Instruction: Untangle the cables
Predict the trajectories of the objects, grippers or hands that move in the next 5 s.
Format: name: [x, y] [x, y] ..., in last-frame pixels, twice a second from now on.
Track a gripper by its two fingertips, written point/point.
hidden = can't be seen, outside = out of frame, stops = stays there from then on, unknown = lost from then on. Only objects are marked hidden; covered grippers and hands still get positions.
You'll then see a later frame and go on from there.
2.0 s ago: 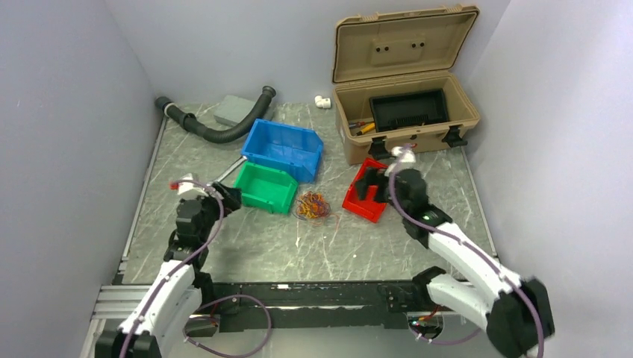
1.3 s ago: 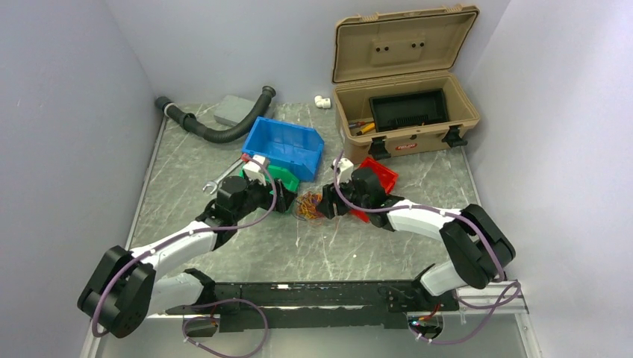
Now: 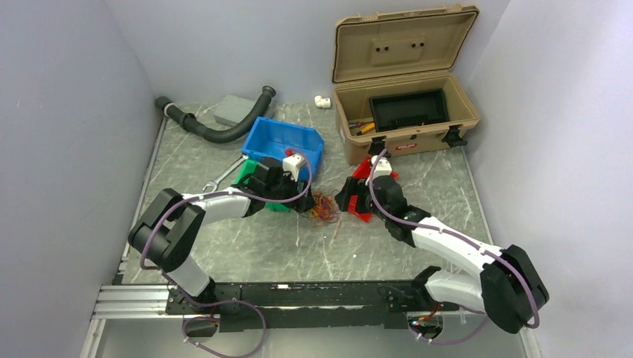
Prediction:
tangled bundle of coloured cables: [321, 208] [319, 208] [321, 212] [320, 213] [313, 196] [315, 210] [315, 215] [345, 196] [349, 192] [317, 205] [314, 207]
red plastic bin: [372, 189] [406, 198] [411, 196] stops
thin purple cable: [322, 209] [321, 209] [323, 214] [322, 216] [316, 199] [317, 214] [317, 221] [344, 200] [350, 196] [320, 207] [316, 209]
robot's left gripper: [300, 196]/[316, 205] [310, 205]/[311, 205] [312, 206]/[312, 206] [314, 205]/[314, 205] [296, 192]/[296, 192] [306, 202]/[306, 202] [309, 208]/[309, 208] [287, 187]/[287, 187] [283, 187]/[302, 203] [297, 195]/[310, 215] [311, 210]/[311, 210]
robot's right gripper: [336, 196]/[360, 196] [377, 184]/[400, 198] [347, 187]/[369, 184] [322, 211]/[325, 209] [381, 184]/[381, 184] [338, 199]/[360, 192] [317, 210]/[320, 207] [376, 184]/[376, 184] [349, 185]/[350, 185] [318, 199]/[318, 198] [306, 212]/[309, 206]

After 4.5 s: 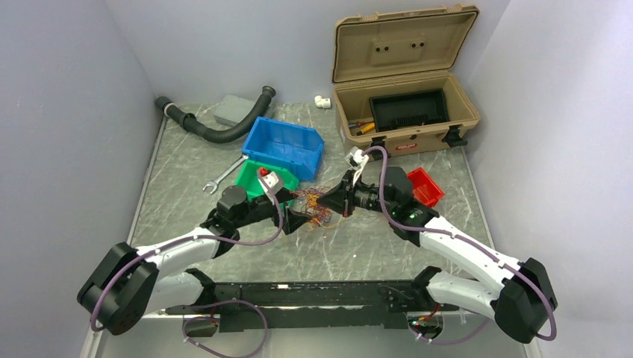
tangled bundle of coloured cables: [315, 206] [314, 208] [315, 207] [317, 206] [318, 207] [328, 197] [338, 196] [321, 214] [305, 229] stops
thin purple cable: [318, 208] [316, 210] [318, 208] [320, 206] [320, 209] [332, 201] [339, 198] [322, 220] [307, 237] [306, 231] [308, 231]
robot's left gripper: [299, 196]/[311, 216] [310, 210]/[310, 210] [310, 208]/[310, 208] [309, 206]/[309, 206] [312, 212]/[312, 212] [300, 196]/[300, 196] [268, 188]/[269, 188] [283, 189]/[300, 209] [308, 213]/[309, 216] [305, 207]/[305, 208] [309, 210]/[309, 211]
robot's right gripper: [317, 200]/[317, 199] [305, 213]/[311, 203] [333, 200]/[350, 192] [337, 216]/[351, 209] [319, 216]/[323, 209] [347, 193]/[348, 193] [377, 185]/[377, 185] [330, 203]/[331, 202] [308, 215]/[310, 213] [313, 225]/[322, 213] [311, 218]/[312, 217]

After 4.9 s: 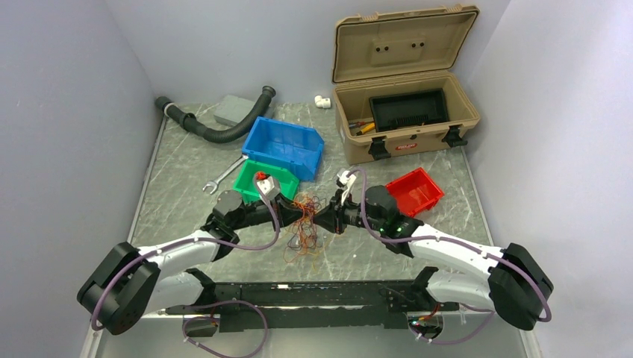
tangled bundle of coloured cables: [304, 225] [310, 218] [305, 210] [303, 211] [309, 216] [315, 202] [304, 205] [306, 222] [314, 222] [320, 210] [318, 213]
thin purple cable: [307, 231] [315, 224] [312, 211] [309, 211] [316, 215] [336, 194] [322, 204] [323, 223] [333, 221] [342, 219] [345, 219]
robot's left gripper: [309, 211]/[309, 212] [302, 205]/[302, 205] [285, 190]/[286, 191] [299, 203]/[300, 204] [304, 206]/[306, 209] [291, 190]/[291, 190] [283, 190]/[284, 190] [305, 207]/[307, 213] [305, 204]/[310, 221] [297, 193]/[310, 214] [302, 198]/[311, 220]
robot's right gripper: [311, 219]/[312, 217] [322, 205]/[322, 205] [386, 194]/[386, 194] [332, 206]/[348, 196] [319, 209]/[319, 208] [366, 184]/[367, 184] [379, 185]/[395, 187] [311, 222]/[323, 202] [312, 209]/[313, 209] [329, 194]/[329, 194] [317, 200]/[317, 200]

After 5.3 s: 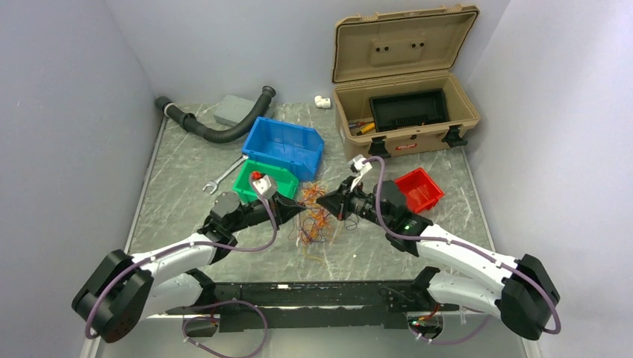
tangled bundle of coloured cables: [315, 217] [319, 208] [318, 210] [312, 213] [317, 207] [310, 199] [258, 210] [246, 213] [235, 217] [238, 219] [240, 226]
thin purple cable: [345, 220] [346, 214] [341, 211] [330, 213] [341, 208] [394, 188] [436, 172] [386, 165] [340, 158] [362, 152] [403, 190]
robot's left gripper: [305, 206]/[305, 206] [288, 192]/[288, 192] [297, 203]/[297, 203] [297, 202]/[297, 202] [293, 199]/[293, 199] [270, 187]/[270, 187] [218, 176]/[218, 176] [229, 183]/[229, 183] [222, 187]/[222, 187] [223, 193]/[223, 193] [230, 200]/[230, 200]
robot's right gripper: [318, 198]/[319, 198] [386, 185]/[403, 194] [346, 196]/[372, 191] [317, 220]/[335, 213] [333, 218]/[333, 218] [425, 189]/[425, 190] [441, 172]/[442, 172] [374, 177]/[374, 177] [349, 141]/[349, 141] [375, 136]/[375, 136] [416, 170]/[416, 170]

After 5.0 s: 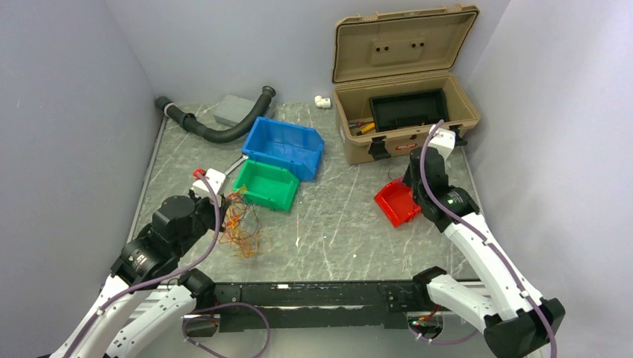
tangled bundle of coloured cables: [240, 225] [244, 228] [277, 237] [284, 235] [293, 229] [297, 226] [307, 216] [310, 206] [282, 222] [278, 227] [276, 231]
robot's left gripper: [230, 200]/[230, 200] [242, 206]/[242, 206] [273, 217]/[273, 217] [281, 208]/[281, 208] [273, 194]/[281, 204] [273, 193]/[291, 211] [256, 185]/[256, 185] [205, 184]/[205, 184] [246, 188]/[246, 188] [251, 191]/[251, 191] [245, 195]/[245, 195]
robot's right gripper: [415, 168]/[416, 168] [410, 174]/[438, 189] [328, 214]/[340, 194] [301, 226]/[308, 207] [300, 211]/[300, 211] [301, 194]/[301, 194] [344, 179]/[344, 179] [387, 190]/[387, 190] [321, 203]/[339, 193] [289, 222]/[303, 208] [301, 218]/[301, 217]

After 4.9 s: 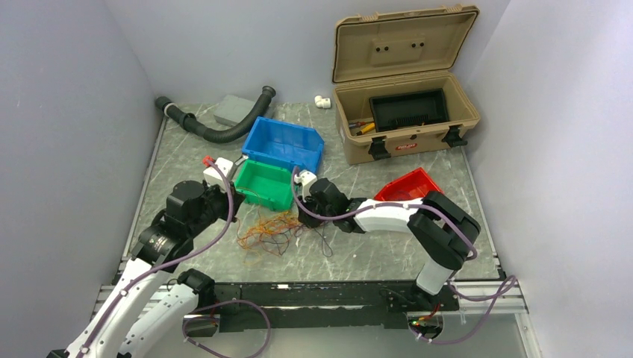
tangled bundle of coloured cables: [275, 231] [283, 228] [314, 217] [311, 217] [311, 215] [309, 216] [308, 223] [309, 231] [319, 220] [337, 200] [339, 200]
robot's left gripper: [244, 195]/[244, 195] [241, 190]/[263, 203] [260, 189]/[279, 206] [281, 206]/[299, 217] [300, 205]/[300, 205] [302, 193]/[302, 193] [311, 200]/[311, 200] [318, 204]/[318, 204] [313, 190]/[313, 190] [239, 160]/[239, 160] [208, 160]/[208, 160]
robot's right gripper: [299, 219]/[301, 217] [302, 197]/[303, 196] [305, 178]/[305, 178] [307, 173]/[307, 173] [325, 168]/[325, 167] [328, 224]/[349, 210] [308, 226]/[322, 209] [302, 208]/[314, 198] [316, 200]/[334, 200] [374, 203]/[387, 210] [384, 202]/[385, 203]

